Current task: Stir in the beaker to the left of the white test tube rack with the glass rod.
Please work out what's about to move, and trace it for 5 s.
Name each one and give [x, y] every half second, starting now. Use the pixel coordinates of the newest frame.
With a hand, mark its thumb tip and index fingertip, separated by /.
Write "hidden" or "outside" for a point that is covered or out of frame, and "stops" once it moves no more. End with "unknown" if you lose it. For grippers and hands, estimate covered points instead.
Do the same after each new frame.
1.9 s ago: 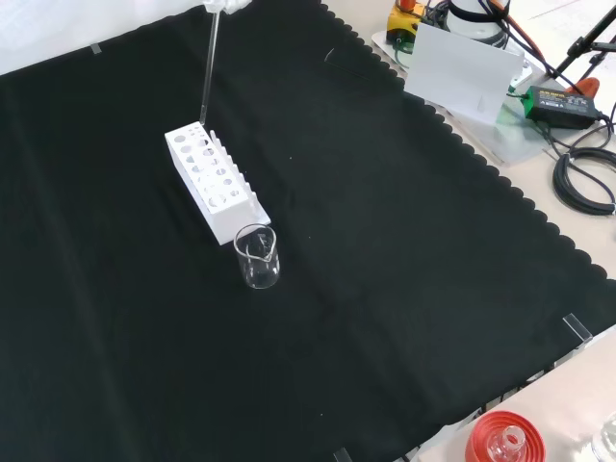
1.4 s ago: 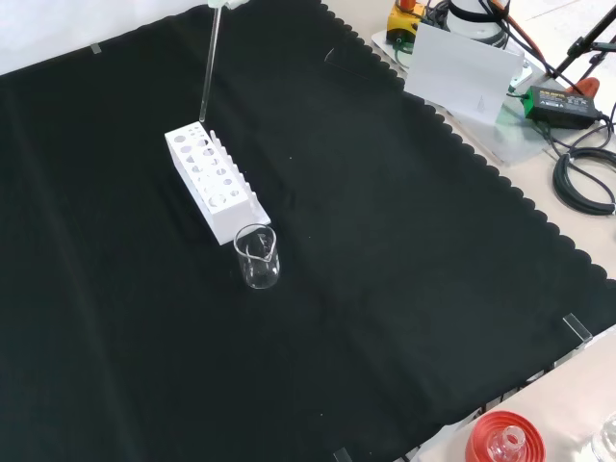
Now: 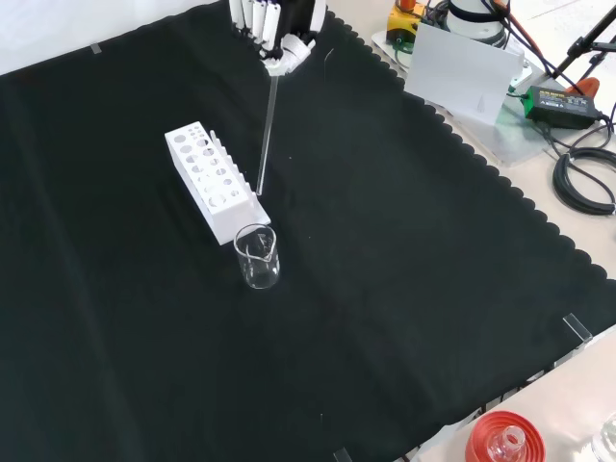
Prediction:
glass rod: [268, 130] [267, 143] [261, 157] [254, 166] [247, 175] [242, 189] [242, 204] [245, 211] [252, 212] [249, 221] [246, 220]
white five-fingered robot hand: [276, 69]/[269, 64] [274, 87]/[267, 82] [267, 103]/[259, 98] [259, 113]/[251, 109] [250, 124]/[243, 120] [244, 141]/[236, 137] [243, 158]/[235, 156] [246, 166]/[239, 163] [254, 167]/[247, 164] [249, 175]/[242, 173] [247, 174]/[239, 172]

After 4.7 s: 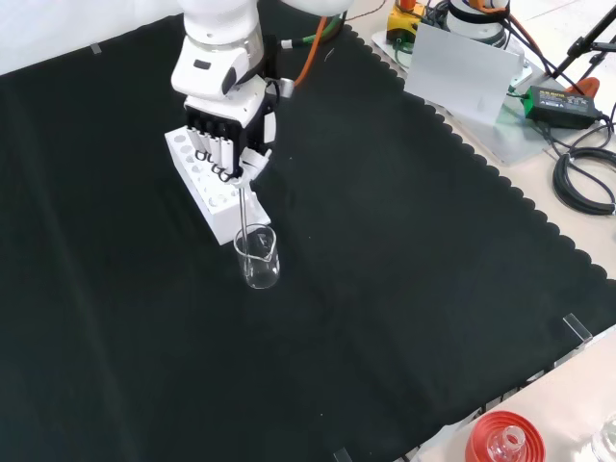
glass rod: [244, 226] [248, 215] [253, 204] [251, 209] [248, 213] [245, 218] [264, 216] [261, 224] [264, 221] [270, 215] [276, 217]
white five-fingered robot hand: [244, 181]/[236, 180] [249, 169]/[242, 167] [255, 157]/[247, 155] [253, 162]/[245, 160] [250, 167]/[242, 166] [247, 172]/[240, 171] [268, 172]/[261, 171] [266, 181]/[259, 179] [270, 178]/[262, 176] [276, 171]/[269, 169] [288, 172]/[280, 171]

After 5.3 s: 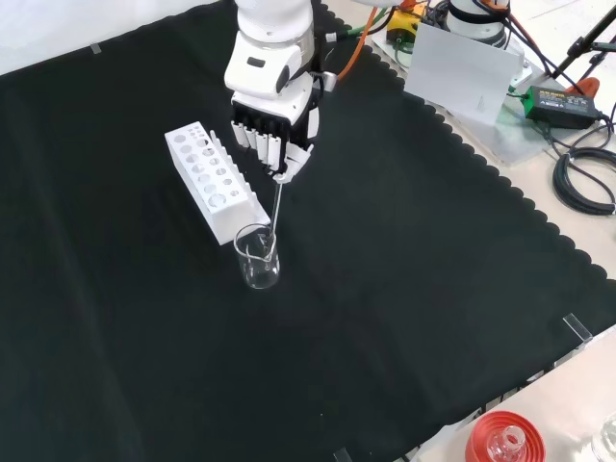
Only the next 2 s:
glass rod: [274, 221] [267, 228] [241, 219] [247, 207] [250, 200]
white five-fingered robot hand: [284, 178]/[276, 176] [270, 183]/[263, 182] [238, 173]/[230, 171] [246, 160]/[238, 158] [251, 152]/[244, 150]

